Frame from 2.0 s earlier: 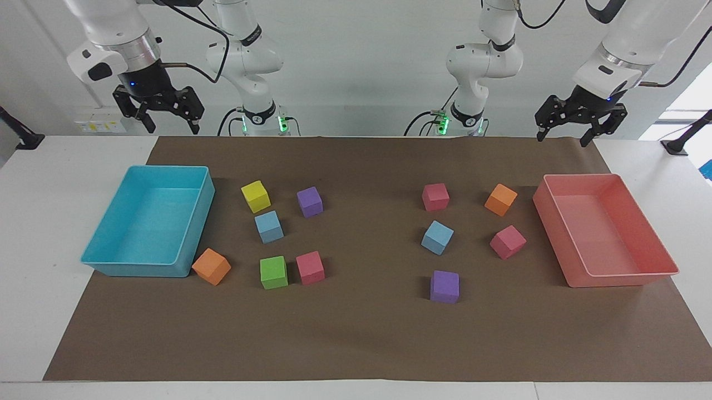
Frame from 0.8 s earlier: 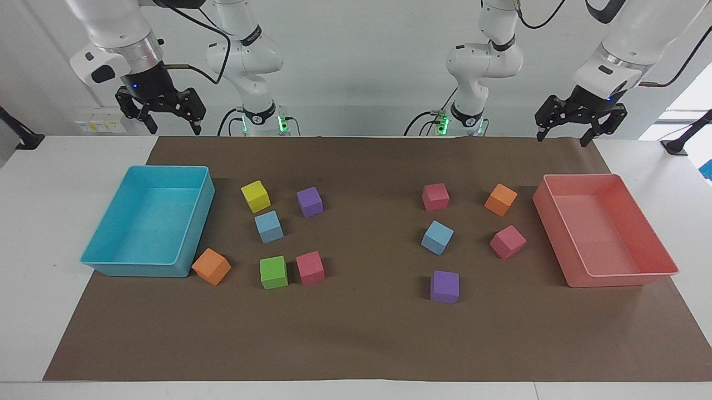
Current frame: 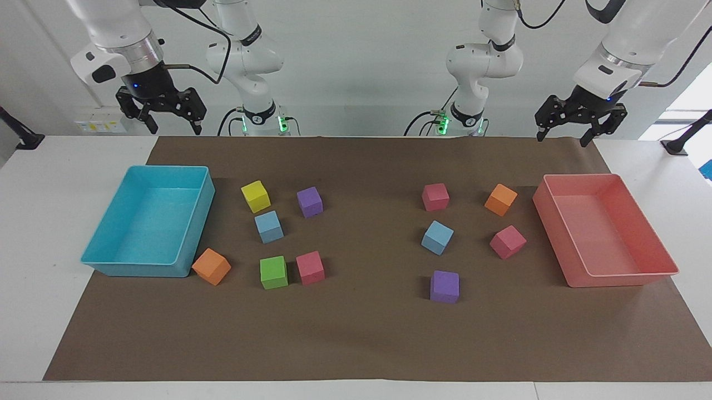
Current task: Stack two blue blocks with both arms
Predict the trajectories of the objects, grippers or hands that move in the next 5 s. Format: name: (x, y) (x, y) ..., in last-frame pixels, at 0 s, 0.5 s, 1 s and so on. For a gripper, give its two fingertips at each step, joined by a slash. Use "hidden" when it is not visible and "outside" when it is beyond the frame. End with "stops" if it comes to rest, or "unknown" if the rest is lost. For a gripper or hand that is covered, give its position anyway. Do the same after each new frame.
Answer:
robot's right gripper: (156, 130)/(197, 132) (157, 130)/(197, 132) (157, 130)/(197, 132) (157, 130)/(197, 132) (157, 130)/(197, 132) (154, 130)/(195, 131) (186, 146)/(226, 145) (202, 164)/(240, 161) (213, 177)/(250, 170) (235, 208)/(268, 194) (245, 221)/(273, 205)

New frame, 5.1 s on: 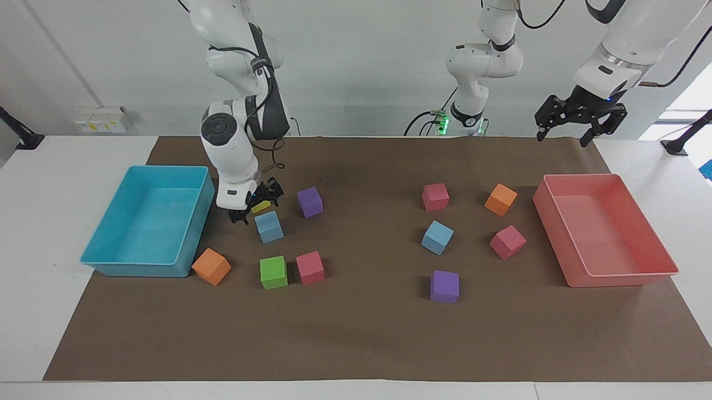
blue block: (268, 227) (268, 227) (268, 227) (269, 227) (269, 227) (271, 224) (307, 225) (351, 230) (375, 231) stops
robot's right gripper: (247, 222)/(274, 206) (253, 228)/(279, 212) (258, 232)/(283, 216) (261, 231)/(279, 221) (260, 233)/(278, 223) (258, 224)/(277, 217) (298, 224)/(317, 218) (346, 231)/(363, 226) (367, 231)/(383, 226) stops

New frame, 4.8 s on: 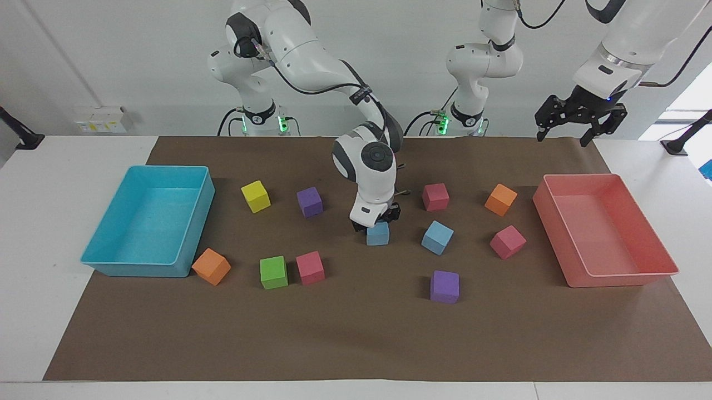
robot's left gripper: (543, 138)/(583, 143) (551, 138)/(591, 142) (531, 138)/(573, 144) (511, 140)/(553, 148) (490, 165)/(530, 174) (476, 182)/(513, 191) (465, 197)/(501, 207) (446, 215)/(480, 225) (434, 215)/(464, 230) (422, 216)/(449, 232) (423, 220)/(450, 235)
robot's right gripper: (366, 233)/(383, 228) (362, 233)/(387, 226) (361, 227)/(391, 218) (359, 222)/(391, 214) (357, 225)/(384, 214) (359, 223)/(371, 217) (360, 218)/(361, 218) (360, 220)/(360, 220) (358, 226)/(358, 226) stops

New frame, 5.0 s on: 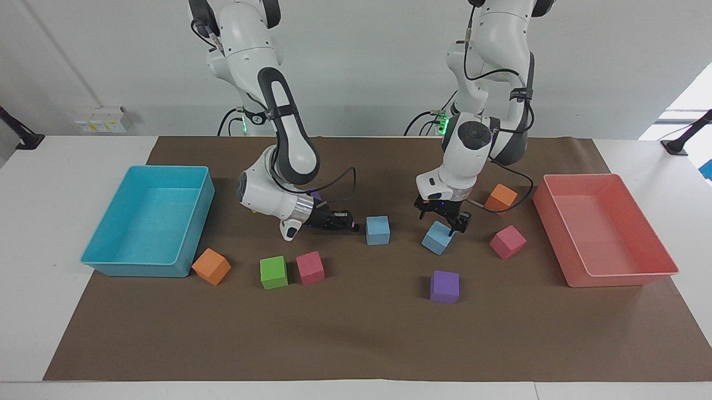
blue block: (437, 237) (437, 237) (437, 237) (437, 237) (437, 237) (433, 232) (417, 226) (405, 222) (392, 219) (385, 219) (381, 219)
robot's left gripper: (423, 220)/(450, 235) (426, 222)/(454, 237) (425, 228)/(452, 242) (429, 233)/(448, 243) (430, 234)/(448, 244) (429, 228)/(450, 234) (405, 222)/(426, 225) (394, 219)/(415, 223) (380, 216)/(401, 218) (374, 218)/(394, 220) (369, 218)/(389, 219)

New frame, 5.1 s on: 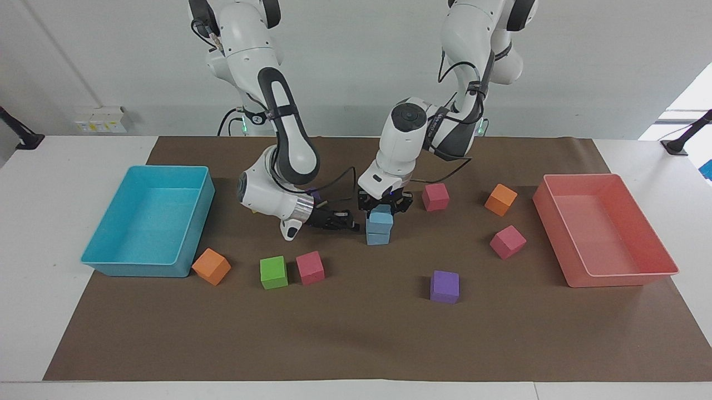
robot's left gripper: (369, 218)/(389, 219) (370, 219)/(390, 219) (370, 219)/(390, 218) (370, 219)/(390, 218) (370, 219)/(390, 218) (366, 217)/(396, 216) (364, 216)/(395, 216) (391, 198)/(425, 198) (458, 173)/(495, 176) (506, 155)/(545, 158) (518, 134)/(559, 136)
robot's right gripper: (357, 229)/(358, 229) (358, 229)/(358, 229) (358, 229)/(358, 229) (358, 229)/(358, 229) (358, 229)/(358, 229) (358, 229)/(358, 229) (358, 229)/(358, 229) (356, 227)/(356, 226) (336, 220)/(340, 218) (277, 217)/(304, 205) (228, 210)/(263, 202)

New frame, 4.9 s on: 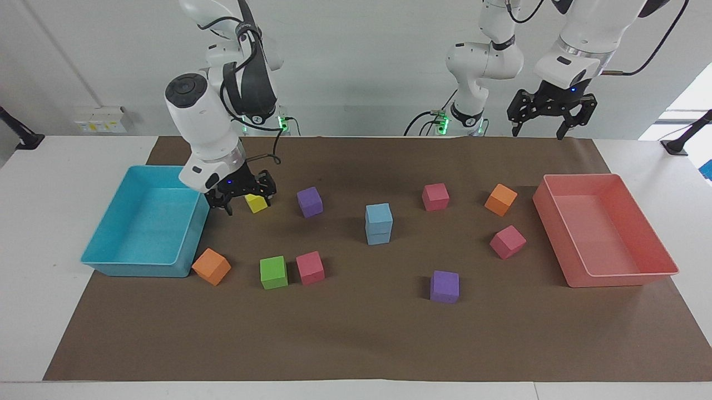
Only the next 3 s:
robot's right gripper: (233, 212)/(268, 204) (192, 183)/(231, 179) (172, 145)/(213, 143) (158, 131)/(200, 130) stops

